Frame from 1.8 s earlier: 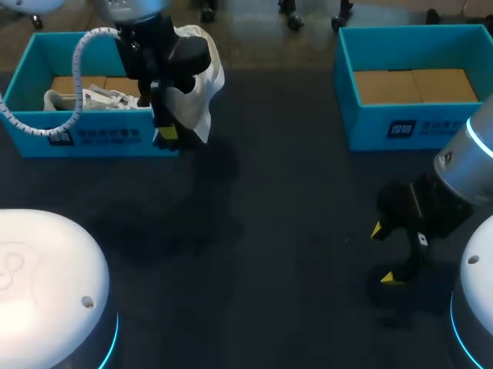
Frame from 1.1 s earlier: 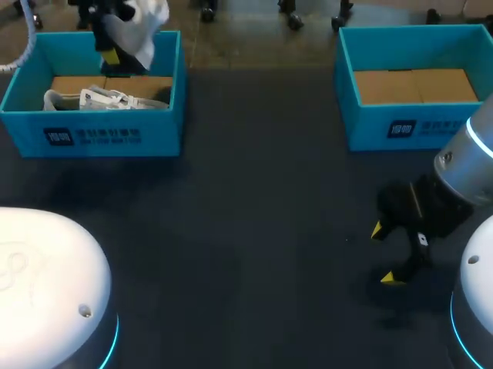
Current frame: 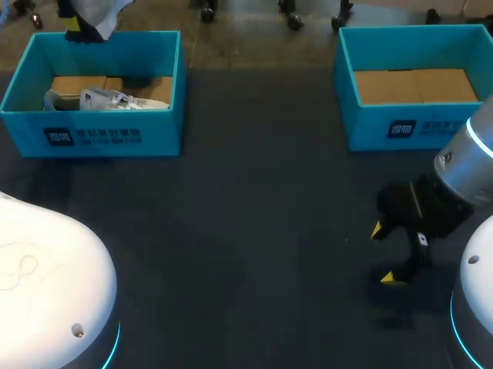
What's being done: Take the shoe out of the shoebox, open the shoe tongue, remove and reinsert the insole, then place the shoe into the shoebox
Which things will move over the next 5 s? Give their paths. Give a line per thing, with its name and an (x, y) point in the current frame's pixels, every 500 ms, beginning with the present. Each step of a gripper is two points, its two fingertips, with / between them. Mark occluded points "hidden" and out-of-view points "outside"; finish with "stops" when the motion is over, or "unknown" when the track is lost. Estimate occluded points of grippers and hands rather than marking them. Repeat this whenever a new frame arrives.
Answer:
white and beige sneaker: (104, 5) (96, 7) (94, 8) (91, 14) (93, 22) (96, 26) (97, 36) (100, 55) (103, 52) (105, 55) (106, 57)
robot's left gripper: (79, 26)/(76, 29) (45, 22)/(38, 24) (44, 19)/(37, 20) (29, 26)/(22, 26) (34, 24)/(26, 24) (34, 30)/(27, 30) (35, 38)/(28, 37) (41, 57)/(33, 57) (47, 53)/(40, 53) (50, 58)/(43, 57) (52, 58)/(46, 58)

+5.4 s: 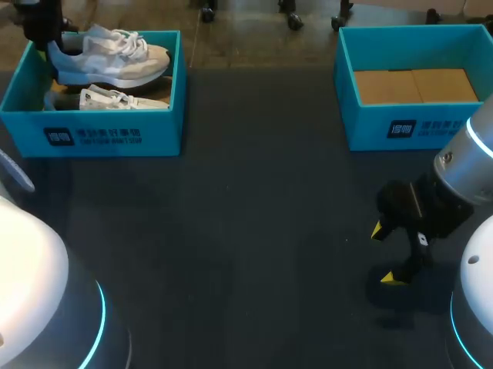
white and beige sneaker: (108, 59) (107, 66) (107, 66) (108, 66) (109, 71) (111, 76) stops
robot's left gripper: (54, 60)/(48, 59) (54, 67)/(47, 67) (54, 66)/(48, 66) (57, 67)/(51, 67) (61, 72)/(54, 71) (63, 77)/(57, 76) (69, 74)/(50, 72) (75, 57)/(41, 54) (53, 53)/(14, 52) (49, 64)/(9, 64) (52, 76)/(11, 75)

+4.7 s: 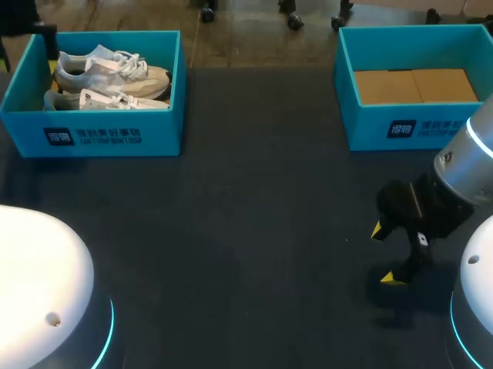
white sneaker with black logo: (105, 110) (105, 110) (105, 110) (105, 110) (105, 110) (105, 110) (105, 110) (104, 109) (101, 105) (96, 91) (89, 75)
robot's left gripper: (50, 71)/(9, 70) (59, 84)/(19, 84) (64, 92)/(26, 93) (61, 101)/(27, 100) (63, 112)/(36, 110) (60, 117)/(38, 116) (60, 121)/(43, 120) (54, 121)/(44, 120) (49, 113)/(39, 113) (41, 98)/(32, 98) (31, 78)/(21, 79)

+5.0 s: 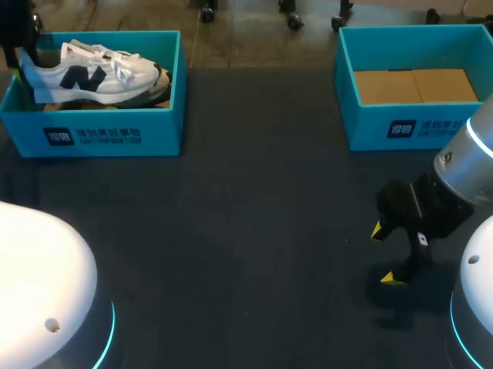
white sneaker with black logo: (89, 75) (82, 53) (81, 51) (83, 73) (94, 99) (116, 133) (144, 165) (187, 210) (205, 244) (221, 249) (249, 259)
robot's left gripper: (31, 78)/(21, 79) (15, 53)/(4, 54) (9, 44)/outside (13, 74)/(1, 74) (20, 105)/(7, 105) (31, 128)/(18, 128) (68, 166)/(55, 166) (96, 188)/(83, 188) (125, 228)/(113, 227) (139, 236)/(127, 236) (174, 253)/(163, 254)

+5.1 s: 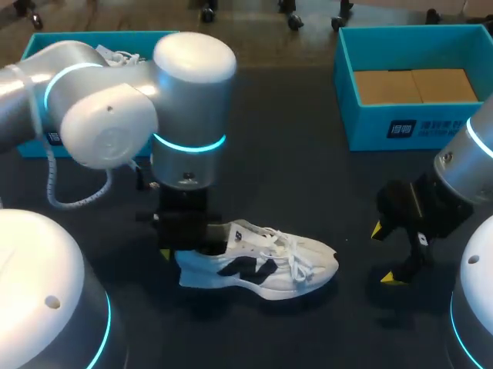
white sneaker with black logo: (255, 261) (267, 275) (275, 277) stops
robot's left gripper: (179, 255)/(169, 255) (195, 265)/(184, 265) (203, 264)/(193, 264) (206, 265)/(196, 265) (223, 263)/(192, 261) (230, 248)/(183, 252) (204, 226)/(156, 240) (178, 222)/(137, 250) (165, 223)/(138, 260) (145, 229)/(125, 268) (151, 234)/(136, 271)

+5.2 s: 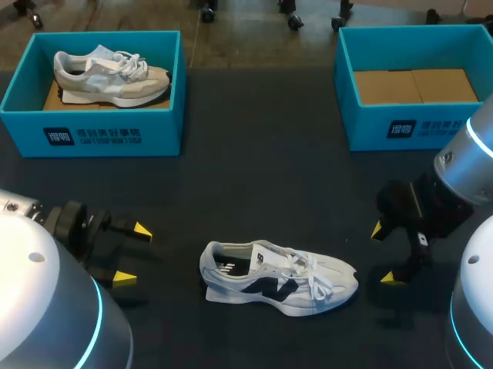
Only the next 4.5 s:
robot's left gripper: (150, 240)/(137, 277) (156, 245)/(146, 281) (184, 256)/(176, 292) (193, 255)/(188, 289) (208, 253)/(204, 288) (217, 257)/(212, 293) (226, 255)/(222, 291) (232, 254)/(229, 290) (239, 256)/(236, 292) (239, 258)/(235, 292)

